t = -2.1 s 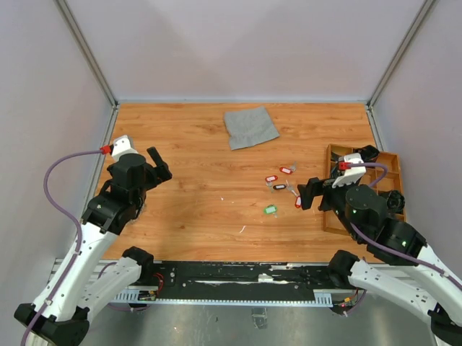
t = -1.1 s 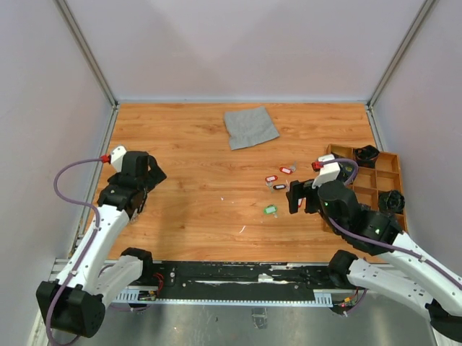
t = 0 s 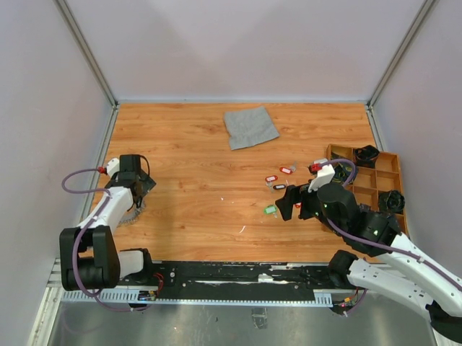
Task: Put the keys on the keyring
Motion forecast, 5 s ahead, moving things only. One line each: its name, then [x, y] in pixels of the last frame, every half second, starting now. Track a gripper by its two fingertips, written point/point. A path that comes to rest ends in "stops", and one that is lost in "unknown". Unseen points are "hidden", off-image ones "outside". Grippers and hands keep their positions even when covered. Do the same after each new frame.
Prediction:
grey metal disc with keyrings: [126, 205] [126, 205] [145, 202] [182, 197] [194, 197] stops
robot's left gripper: [131, 203]/[147, 187] [139, 202]/[155, 189] [162, 197]/[178, 188] [206, 200]/[223, 196] [194, 187]/[214, 184] [167, 191]/[191, 183] stops
robot's right gripper: [277, 200]/[302, 194] [274, 200]/[298, 193] [272, 200]/[296, 194] [276, 201]/[301, 197] [278, 207]/[303, 204] [251, 208]/[264, 203] [219, 196]/[225, 194] [218, 198]/[221, 197] [214, 197]/[218, 197] [213, 198]/[216, 197] [211, 197]/[214, 196]

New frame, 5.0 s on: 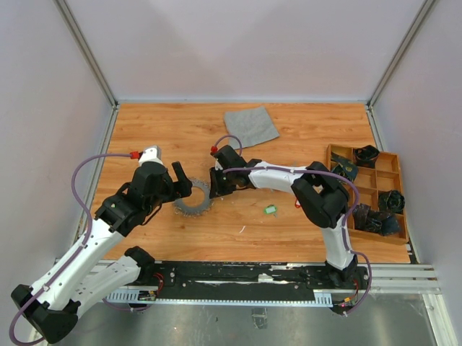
grey metal disc with keyrings: [193, 197] [194, 195] [223, 192] [242, 197] [255, 205] [269, 212] [269, 215] [270, 223] [270, 235] [267, 231] [266, 231]
robot's left gripper: [166, 188]/[190, 182] [166, 188]/[190, 182] [164, 177]/[188, 173] [188, 170]/[212, 173] [215, 161]/[233, 172] [238, 173]/[250, 194] [233, 170]/[248, 196] [252, 198]/[261, 227] [258, 201]/[263, 222] [264, 211]/[266, 223] [266, 212]/[267, 220]
robot's right gripper: [211, 197]/[213, 196] [213, 193]/[214, 193] [220, 180]/[220, 180] [243, 176]/[243, 175] [265, 183]/[265, 182] [277, 201]/[277, 201] [276, 205]/[276, 204] [279, 214]/[279, 214] [279, 224]/[279, 223] [274, 220]/[274, 220] [272, 221]/[272, 220]

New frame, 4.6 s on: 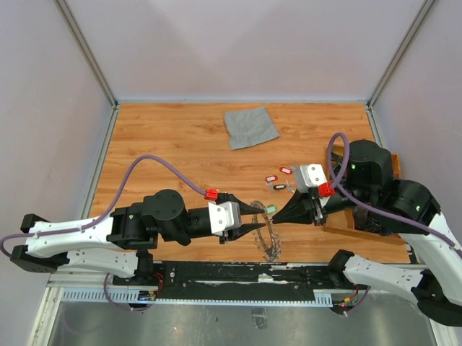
robot's left gripper: [265, 212]/[267, 223] [266, 212]/[268, 220] [270, 217]/[270, 220] [270, 219]/[270, 219] [269, 218]/[269, 218] [269, 217]/[269, 217] [268, 214]/[268, 214] stops
robot's right gripper: [272, 220]/[272, 219] [272, 221]/[272, 220] [271, 221]/[271, 220] [278, 224]/[275, 215] [282, 214]/[282, 205] [276, 216]/[275, 202] [273, 230]/[270, 206] [276, 217]/[275, 211] [270, 216]/[270, 214] [270, 223]/[269, 208] [270, 219]/[270, 208]

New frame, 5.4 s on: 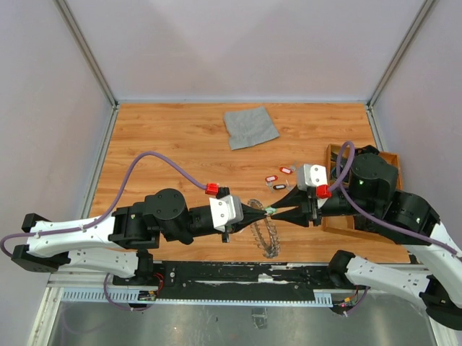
grey metal disc with keyrings: [263, 228] [266, 230] [261, 224] [263, 227] [266, 234] [266, 235] [265, 235] [262, 239] [260, 243] [260, 241] [258, 228]
robot's left gripper: [267, 214]/[267, 214] [267, 215]/[267, 215] [264, 211]/[264, 211] [266, 215]/[266, 215] [270, 222]/[270, 222] [269, 223]/[269, 223] [269, 223]/[269, 223] [268, 222]/[268, 222] [268, 221]/[268, 221] [267, 218]/[267, 218] [264, 215]/[264, 215]
robot's right gripper: [270, 215]/[270, 207] [269, 212]/[269, 210] [271, 214]/[271, 214] [276, 220]/[276, 200] [271, 223]/[270, 208] [269, 224]/[268, 218] [270, 226]/[269, 216] [269, 222]/[269, 220] [270, 219]/[270, 219] [269, 215]/[269, 214] [269, 210]/[269, 210]

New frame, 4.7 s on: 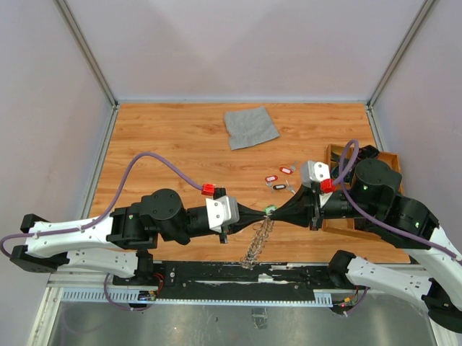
grey metal disc with keyrings: [258, 240] [258, 221] [263, 224] [262, 230] [263, 227] [267, 228] [269, 228] [275, 230] [260, 227] [259, 230] [266, 236]
robot's left gripper: [266, 217]/[266, 217] [263, 214]/[263, 214] [263, 213]/[263, 213] [265, 214]/[265, 214] [269, 216]/[269, 216] [269, 216]/[269, 216] [268, 216]/[268, 216] [259, 209]/[261, 218] [254, 215]/[256, 224] [246, 216]/[247, 223] [251, 217]/[252, 222]
robot's right gripper: [269, 214]/[269, 213] [268, 208]/[268, 208] [273, 206]/[275, 195] [278, 213]/[279, 198] [272, 218]/[271, 208] [269, 219]/[268, 211] [268, 216]/[268, 215] [275, 215]/[275, 215] [271, 218]/[271, 217] stops

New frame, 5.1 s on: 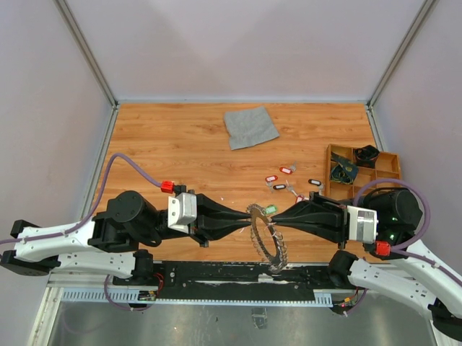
grey metal disc with keyrings: [267, 237] [264, 227] [258, 216] [265, 225] [253, 226] [235, 224] stops
robot's left gripper: [251, 216]/[252, 221] [249, 215]/[250, 220] [231, 194]/[234, 201] [216, 181]/[220, 185] [202, 175]/[207, 178] [196, 181]/[202, 184] [201, 190]/[209, 194] [199, 193]/[216, 201] [201, 198]/[220, 204] [194, 178]/[212, 178] [197, 174]/[214, 176]
robot's right gripper: [270, 219]/[270, 219] [268, 216]/[268, 215] [261, 202]/[261, 202] [267, 213]/[267, 213] [254, 217]/[254, 217] [222, 205]/[225, 201] [239, 201]/[248, 193] [258, 206]/[272, 199] [261, 206]/[277, 196] [259, 205]/[271, 198] [260, 216]/[266, 213]

